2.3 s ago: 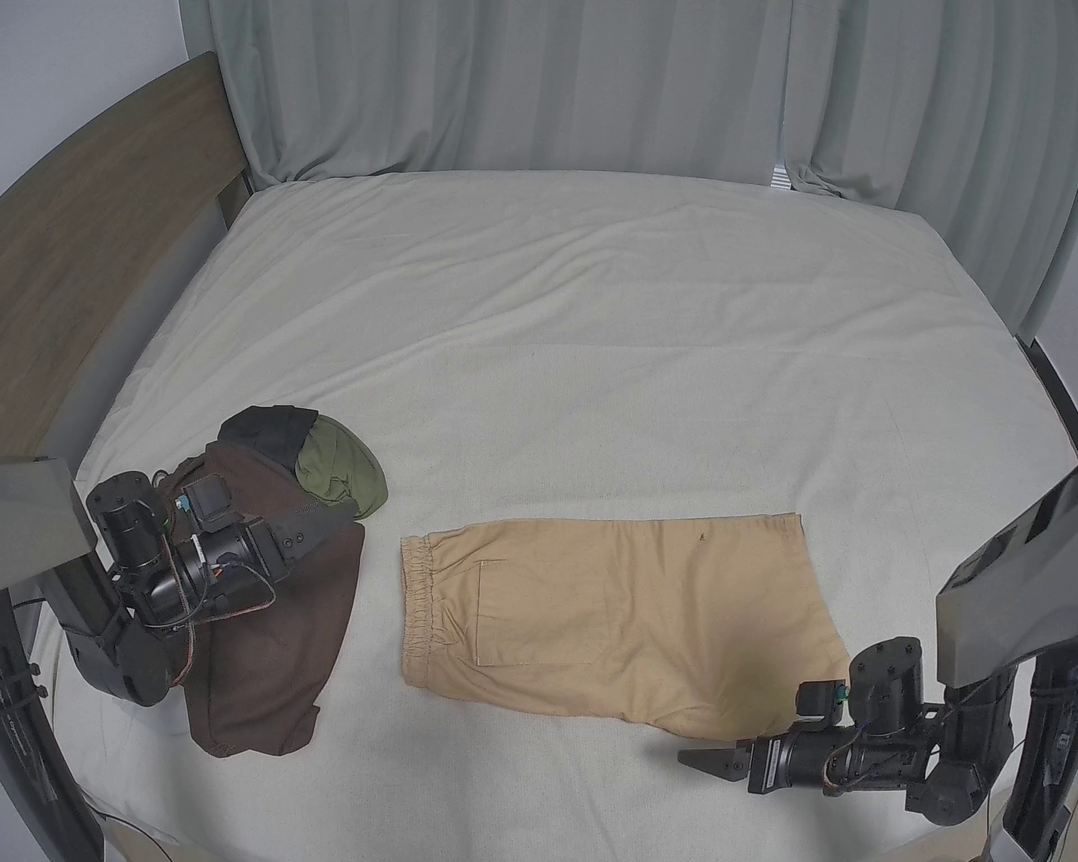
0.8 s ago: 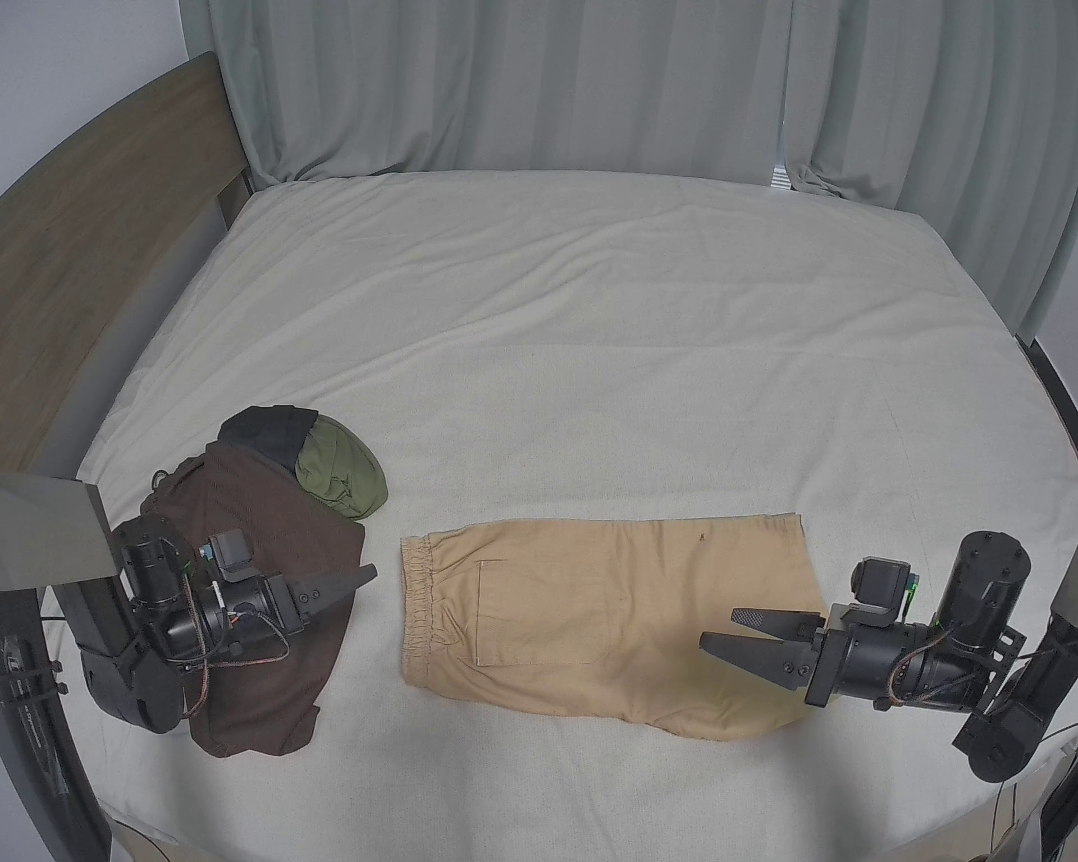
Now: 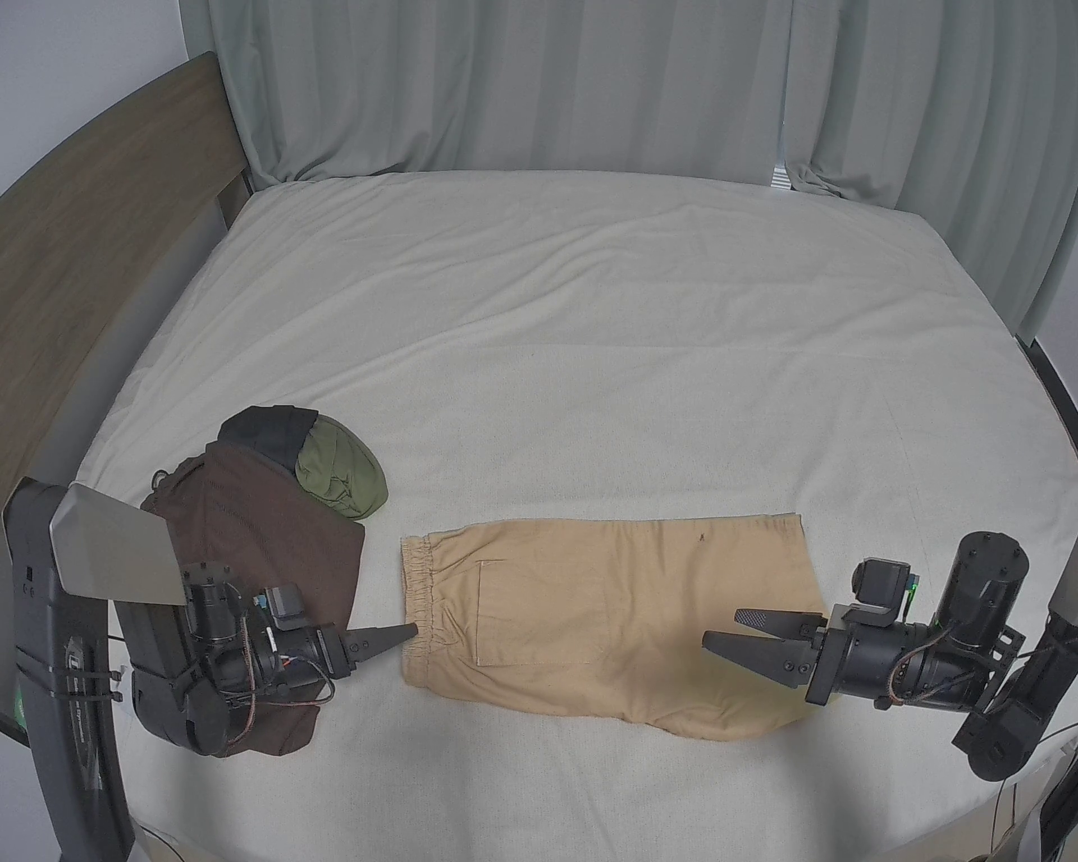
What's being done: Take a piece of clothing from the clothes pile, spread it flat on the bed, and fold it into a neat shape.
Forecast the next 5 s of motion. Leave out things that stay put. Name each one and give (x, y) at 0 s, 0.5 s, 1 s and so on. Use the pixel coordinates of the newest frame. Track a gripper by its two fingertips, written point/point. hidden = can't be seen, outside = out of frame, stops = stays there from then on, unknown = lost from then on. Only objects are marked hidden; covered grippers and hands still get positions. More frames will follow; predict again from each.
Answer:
tan shorts: (623, 621) (623, 621) (623, 621) (623, 622) (621, 622) (606, 621) (590, 621) (576, 620) (549, 620) (514, 628) (497, 628)
robot's left gripper: (376, 628)/(413, 627) (387, 638)/(429, 638) (428, 645)/(469, 634) (439, 643)/(474, 630) (448, 637)/(455, 635) (427, 620)/(434, 618) (404, 609)/(410, 608) (391, 598)/(397, 597) (358, 591)/(364, 590) (324, 601)/(329, 600) (300, 595)/(304, 594)
robot's right gripper: (708, 632)/(741, 609) (706, 637)/(738, 612) (698, 647)/(733, 620) (697, 650)/(733, 623) (697, 651)/(734, 625) (695, 656)/(732, 630) (691, 662)/(728, 636) (688, 665)/(726, 640) (685, 669)/(724, 642) (683, 674)/(722, 647) (681, 676)/(721, 649)

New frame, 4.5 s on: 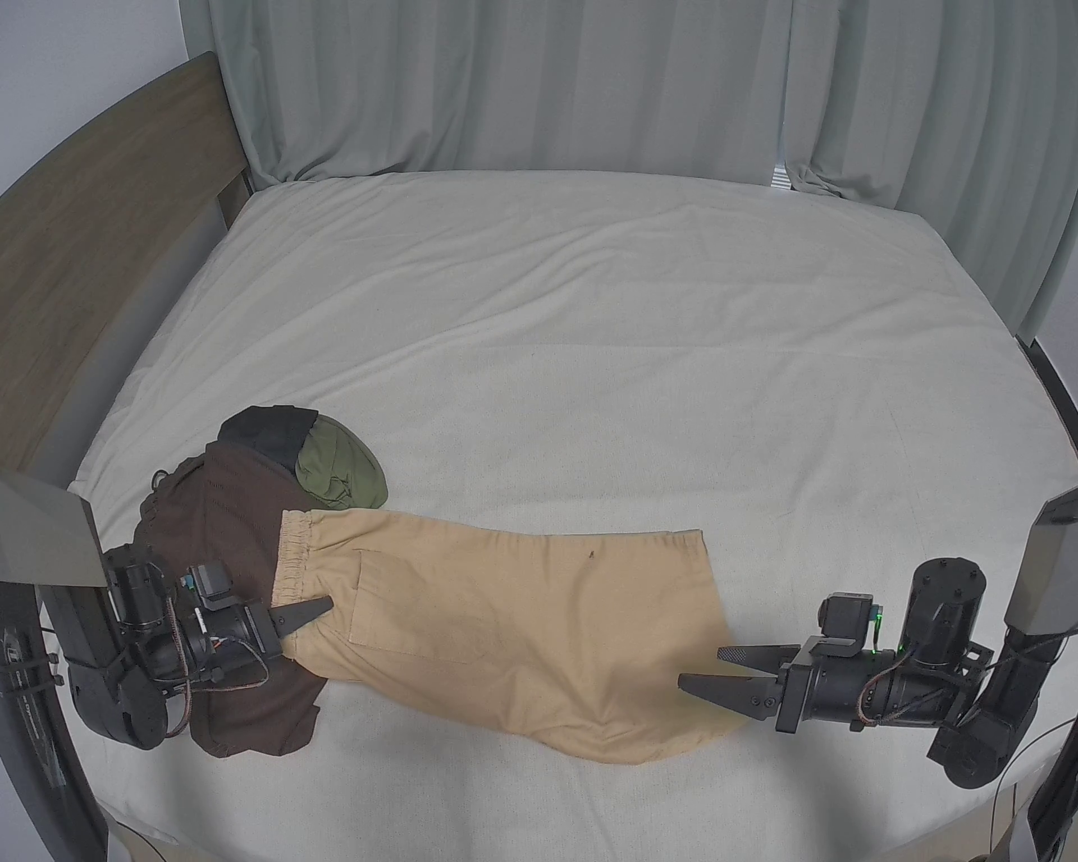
tan shorts: (514, 628) (497, 628) (503, 632) (516, 633) (530, 633) (543, 632) (561, 634) (575, 639) (589, 644) (599, 648) (602, 650)
robot's left gripper: (324, 601)/(329, 600) (300, 595)/(304, 594) (324, 598)/(329, 598) (367, 603)/(372, 604) (398, 603)/(404, 604) (423, 606)/(429, 607) (460, 608)/(466, 609) (507, 613)/(513, 614) (542, 628)/(549, 629) (585, 626)/(592, 627) (610, 636)/(618, 637)
robot's right gripper: (683, 674)/(722, 647) (681, 676)/(721, 649) (681, 675)/(720, 648) (681, 675)/(721, 648) (681, 674)/(720, 647) (684, 667)/(724, 642) (687, 662)/(726, 636) (704, 630)/(742, 609) (722, 607)/(759, 591) (734, 589)/(770, 577) (739, 579)/(775, 569)

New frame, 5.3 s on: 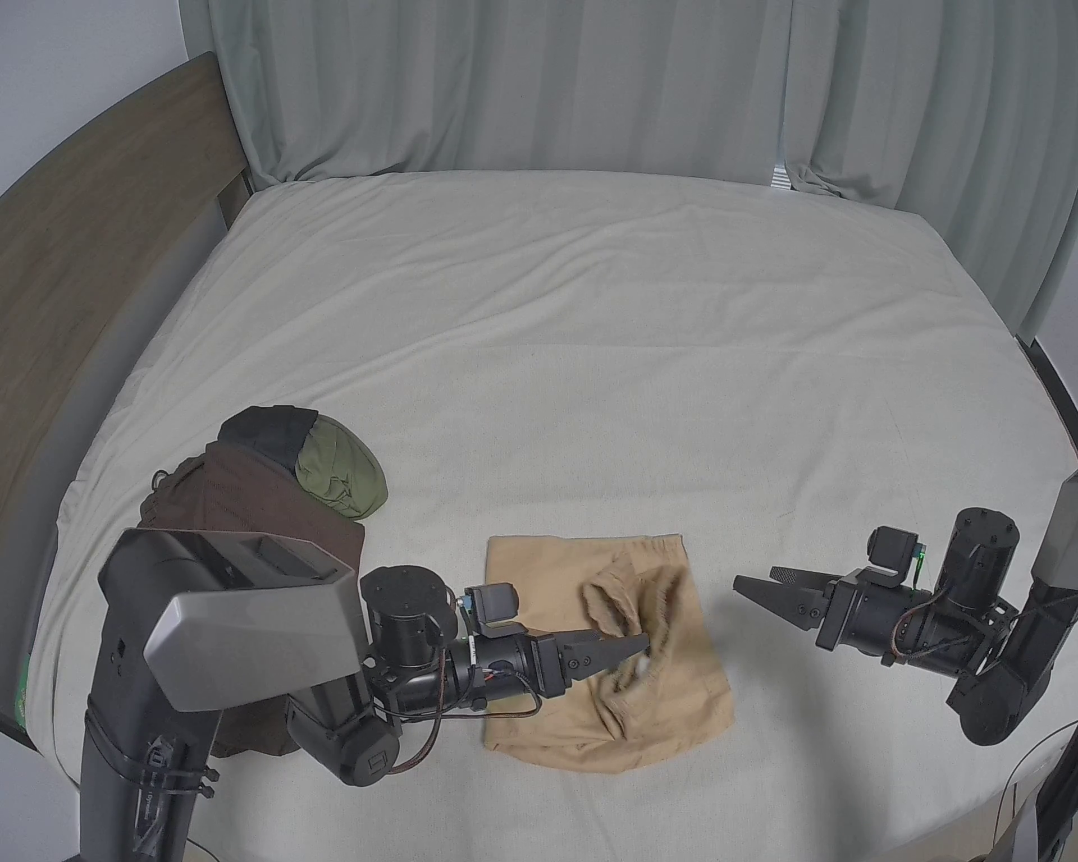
robot's left gripper: (596, 631)/(642, 639) (574, 609)/(624, 618) (485, 534)/(530, 543) (382, 484)/(421, 495) (325, 498)/(368, 538) (313, 526)/(356, 594) (314, 531)/(357, 605) (314, 533)/(357, 606) (313, 529)/(356, 603) stops
robot's right gripper: (739, 577)/(775, 567) (736, 583)/(773, 572) (734, 590)/(770, 578) (731, 596)/(768, 583) (725, 616)/(764, 601) (715, 679)/(759, 662) (700, 700)/(745, 685) (672, 707)/(716, 704) (653, 704)/(696, 702) (670, 705)/(678, 704) (664, 703)/(673, 702)

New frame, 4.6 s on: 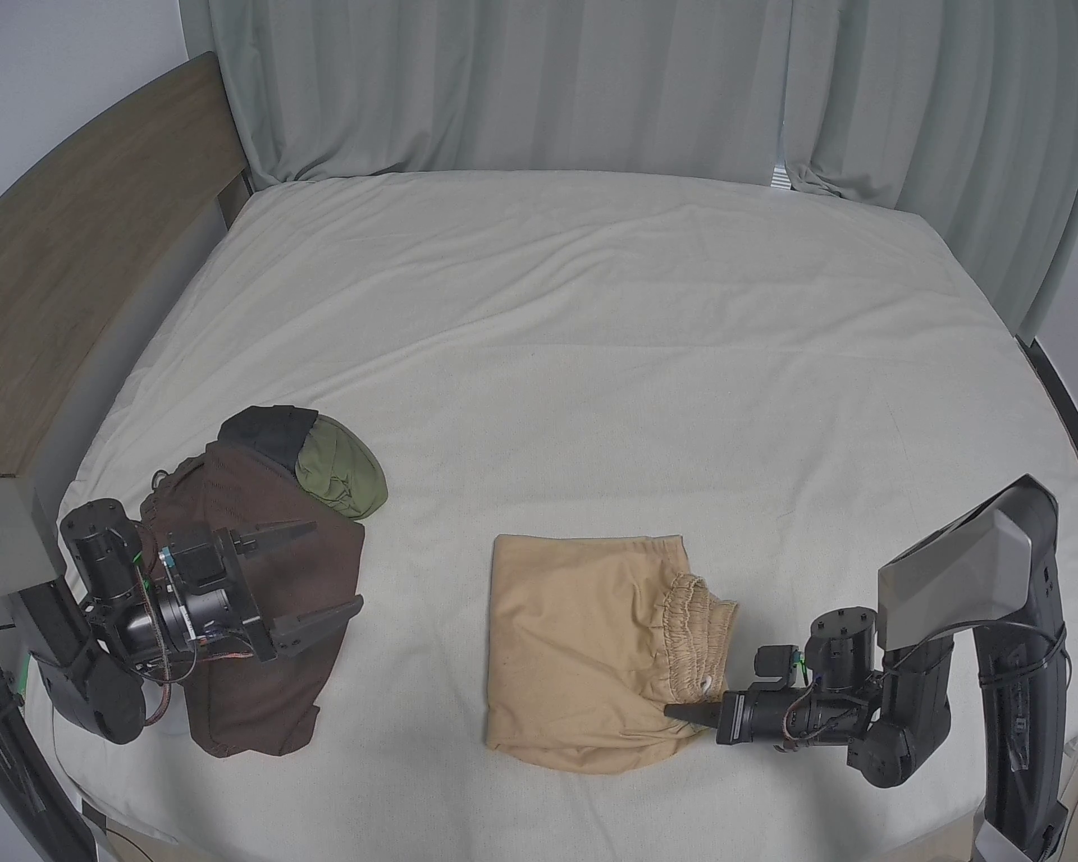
tan shorts: (606, 650) (602, 646) (596, 626) (587, 583) (578, 541) (581, 459) (588, 440) (598, 431) (598, 423) (597, 414) (594, 431)
robot's right gripper: (669, 706)/(677, 706) (663, 698)/(671, 697) (648, 663)/(656, 660) (638, 601)/(644, 597) (626, 511)/(632, 509) (634, 403)/(637, 406) (627, 392)/(630, 395) (634, 382)/(637, 386) (633, 328)/(636, 333) (626, 327)/(630, 331) (629, 423)/(633, 426)

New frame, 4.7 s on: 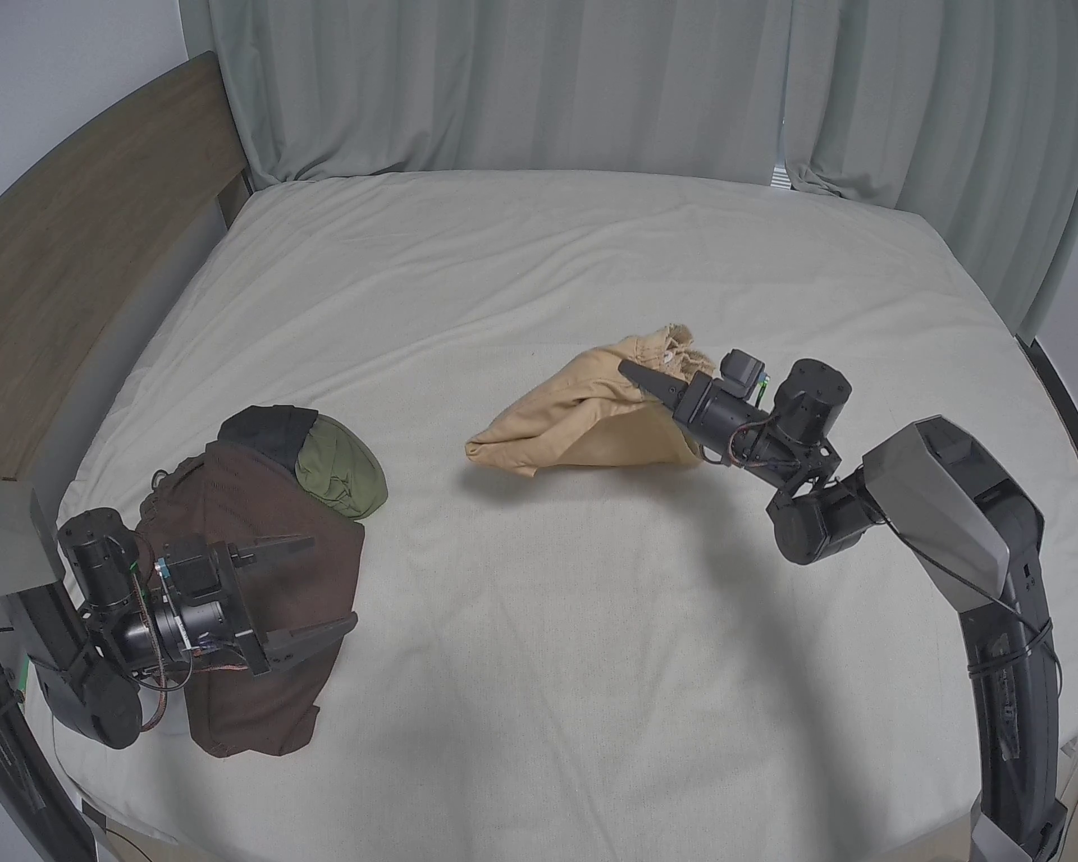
tan shorts: (596, 411) (592, 445) (588, 480) (590, 500) (593, 507) stops
robot's left gripper: (312, 539)/(351, 615) (311, 537)/(350, 614) (309, 534)/(349, 610) (308, 531)/(348, 607) (307, 530)/(347, 606) (308, 530)/(347, 607) (310, 537)/(349, 614) (320, 545)/(351, 626) (367, 581)/(385, 683) (366, 624)/(402, 742) (404, 700)/(422, 859)
robot's right gripper: (625, 363)/(629, 367) (633, 466)/(637, 469) (631, 513)/(636, 516) (621, 541)/(648, 550) (602, 608)/(634, 606) (603, 488)/(626, 494) (625, 496)/(648, 505) (629, 492)/(655, 502) (678, 494)/(712, 481) (726, 559)/(782, 507) (899, 523)/(942, 473)

